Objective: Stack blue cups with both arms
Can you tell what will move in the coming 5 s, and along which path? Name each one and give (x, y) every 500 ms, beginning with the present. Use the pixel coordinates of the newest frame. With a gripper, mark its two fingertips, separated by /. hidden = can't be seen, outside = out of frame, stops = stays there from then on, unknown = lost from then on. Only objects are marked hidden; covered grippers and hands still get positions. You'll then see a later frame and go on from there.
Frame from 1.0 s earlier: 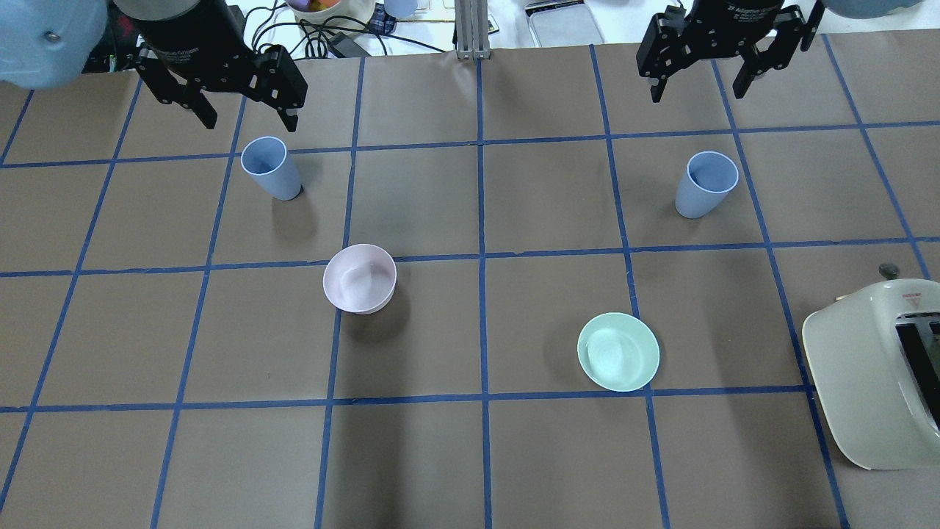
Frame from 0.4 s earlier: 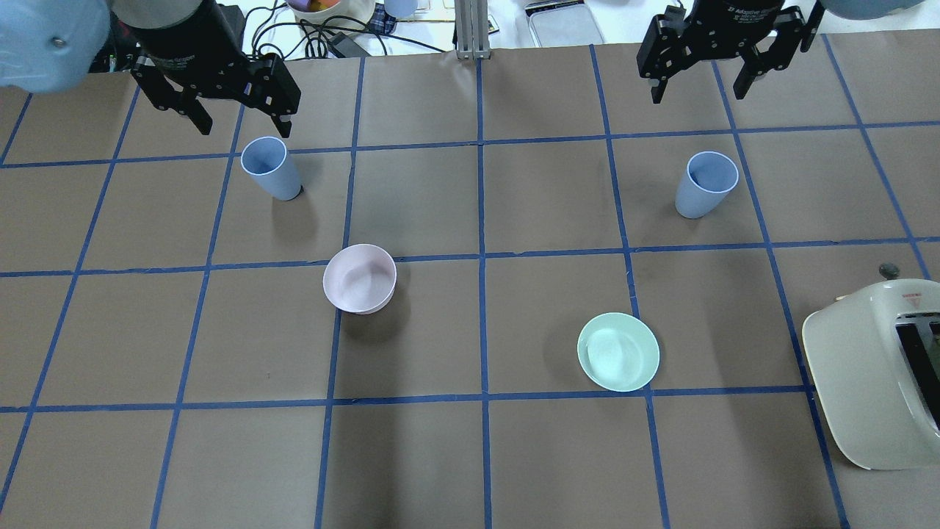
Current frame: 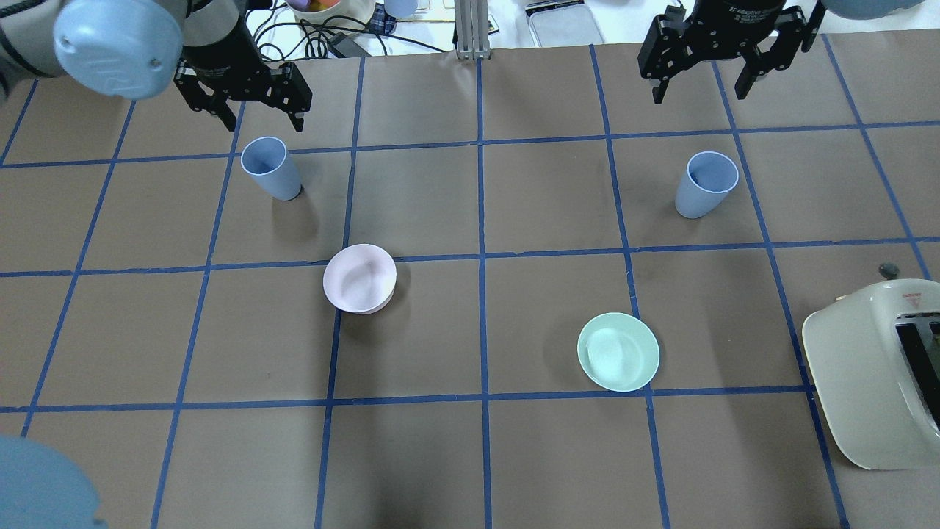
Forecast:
blue cup: (272, 168) (272, 168) (272, 168) (311, 171) (387, 175) (444, 203) (469, 231) (472, 234) stops
blue cup: (707, 184) (707, 184) (707, 184) (707, 184) (707, 184) (707, 184) (705, 182) (703, 179) (697, 170) (671, 146) (561, 146)
robot's left gripper: (236, 127)/(298, 127) (256, 140)/(308, 141) (273, 159)/(304, 159) (297, 151)/(300, 151) (386, 146)/(388, 146) (479, 198)/(482, 198) (488, 219)/(491, 219) (484, 219)/(499, 217) (457, 191)/(515, 182) (369, 161)/(436, 154) (267, 153)/(341, 138)
robot's right gripper: (659, 98)/(734, 95) (662, 97)/(738, 93) (685, 90)/(761, 88) (733, 91)/(805, 93) (732, 112)/(794, 114) (719, 142)/(776, 142) (707, 176)/(761, 176) (707, 181)/(739, 182) (724, 168)/(726, 168) (698, 146)/(701, 147) (577, 144)/(580, 145)

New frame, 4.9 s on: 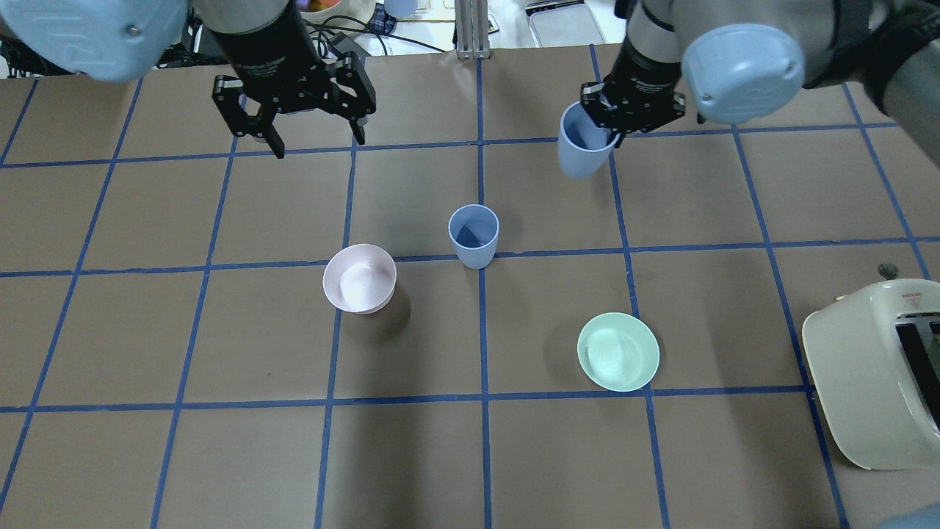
blue cup: (586, 140) (496, 163) (470, 185) (468, 203) (472, 217) stops
robot's left gripper: (289, 153)/(361, 140) (246, 154)/(321, 137) stops
robot's right gripper: (613, 143)/(616, 143) (518, 164)/(521, 165) (493, 189)/(495, 189) (493, 203)/(495, 203) (490, 207)/(504, 209) (526, 140)/(586, 143) (611, 119)/(683, 120) (641, 133)/(715, 131) (658, 121)/(732, 119) stops

